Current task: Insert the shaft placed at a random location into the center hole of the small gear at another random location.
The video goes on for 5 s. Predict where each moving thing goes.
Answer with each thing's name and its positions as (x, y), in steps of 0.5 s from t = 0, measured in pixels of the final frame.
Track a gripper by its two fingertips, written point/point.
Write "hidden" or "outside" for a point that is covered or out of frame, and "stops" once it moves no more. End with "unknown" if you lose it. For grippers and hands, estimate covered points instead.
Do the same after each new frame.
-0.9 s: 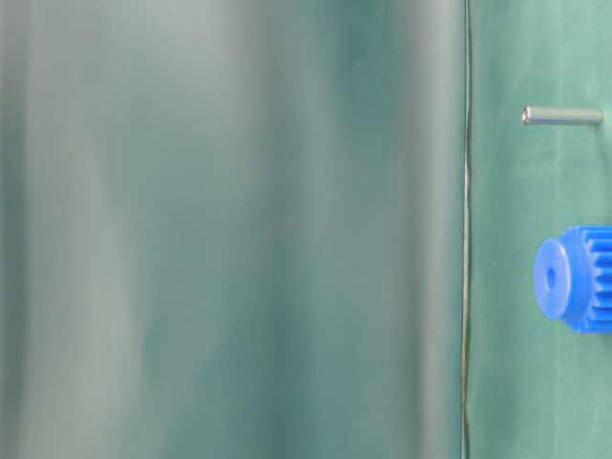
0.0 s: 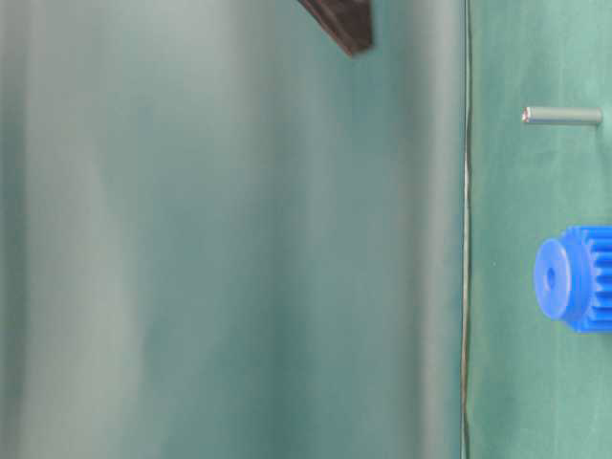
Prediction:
silver metal shaft: (562, 116) (562, 116) (562, 116) (551, 118) (507, 115) (478, 135) (479, 193) (481, 262) (513, 277) (540, 277) (553, 278)
black robot gripper: (363, 48)/(352, 52) (488, 111)/(460, 107) (546, 138)/(509, 130) (526, 139)/(508, 135) (479, 136)/(469, 134) (448, 156)/(439, 155) (448, 215)/(439, 213) (450, 286)/(442, 282) (482, 300)/(474, 297) (510, 299)/(501, 296) (523, 300)/(512, 296)

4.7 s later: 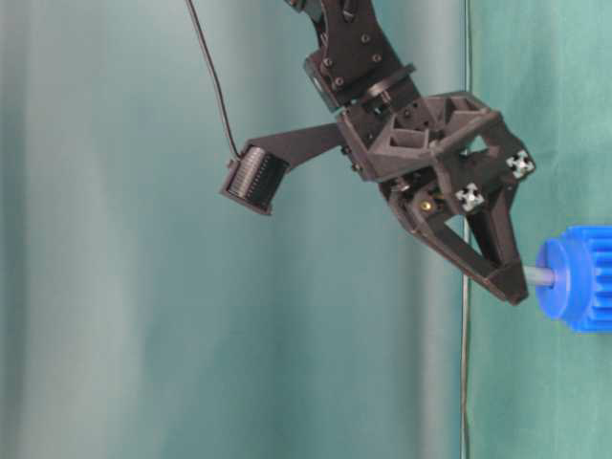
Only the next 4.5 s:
silver metal shaft: (548, 277) (558, 278) (568, 278) (576, 278) stops
black robot gripper: (517, 299)/(509, 296) (528, 301)/(515, 296) (539, 303)/(520, 296) (550, 307)/(522, 296) (515, 320)/(477, 300) (441, 312)/(414, 293) (404, 239)/(381, 229) (382, 145)/(362, 148) (385, 121)/(364, 128) (385, 121)/(364, 128)

